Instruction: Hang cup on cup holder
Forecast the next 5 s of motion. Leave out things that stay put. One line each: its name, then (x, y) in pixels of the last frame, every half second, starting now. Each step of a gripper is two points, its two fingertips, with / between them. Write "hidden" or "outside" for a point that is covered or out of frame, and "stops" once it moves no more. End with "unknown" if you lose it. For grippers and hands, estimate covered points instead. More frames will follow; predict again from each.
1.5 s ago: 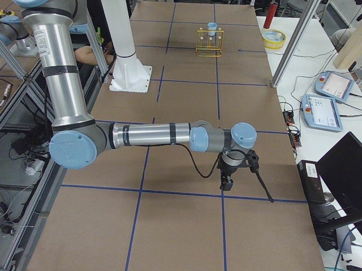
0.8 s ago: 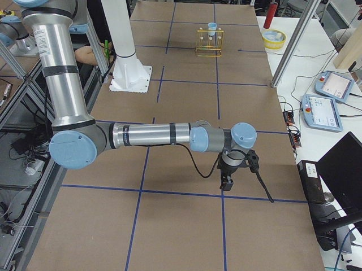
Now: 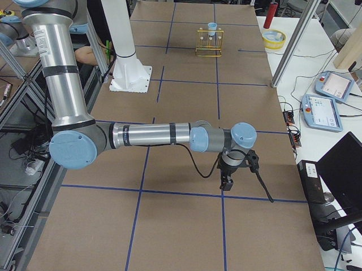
robot's left gripper: outside outside/(209, 2) (207, 7)/(208, 13) (202, 16)/(204, 22) (202, 22)/(205, 27) (203, 24)/(206, 29) (205, 26)/(208, 31) (207, 27)/(211, 32) (208, 28)/(212, 32) (208, 30)/(211, 35) (207, 30)/(211, 36)

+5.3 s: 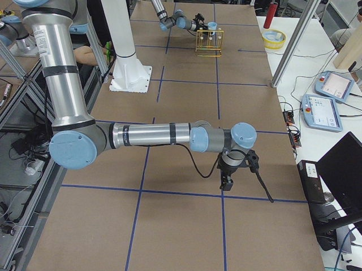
light blue cup: (212, 29) (213, 28) (213, 28) (215, 23) (218, 16) (217, 6) (216, 1) hidden hidden hidden (204, 3)
robot's left gripper: (207, 30)/(211, 35) (209, 29)/(213, 34) (210, 29)/(215, 34) (211, 29)/(215, 33) (218, 20)/(221, 23) (220, 6)/(222, 7) outside outside (210, 5)/outside (207, 7)/outside (205, 10)/(208, 2)

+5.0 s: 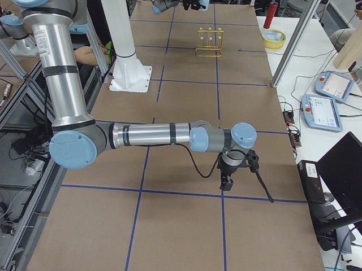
light blue cup: (204, 3) (202, 7) (201, 12) (201, 16) (202, 19) (202, 21) (203, 22) (203, 23) (202, 29) (201, 33) (201, 33)
robot's left gripper: (205, 10)/(208, 2) (203, 12)/(205, 7) (203, 18)/(204, 13) (204, 21)/(205, 16) (204, 22)/(205, 18) (204, 25)/(205, 20) (204, 26)/(205, 21) (205, 27)/(206, 22) (204, 28)/(205, 22) (207, 26)/(208, 18) (211, 17)/(215, 7)

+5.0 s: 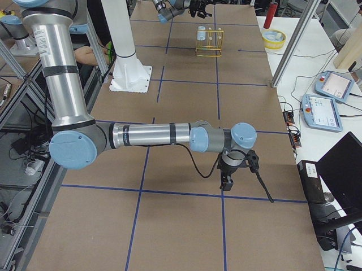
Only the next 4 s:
robot's left gripper: (211, 17)/(215, 6) (213, 11)/outside (215, 4)/outside outside outside outside outside outside outside

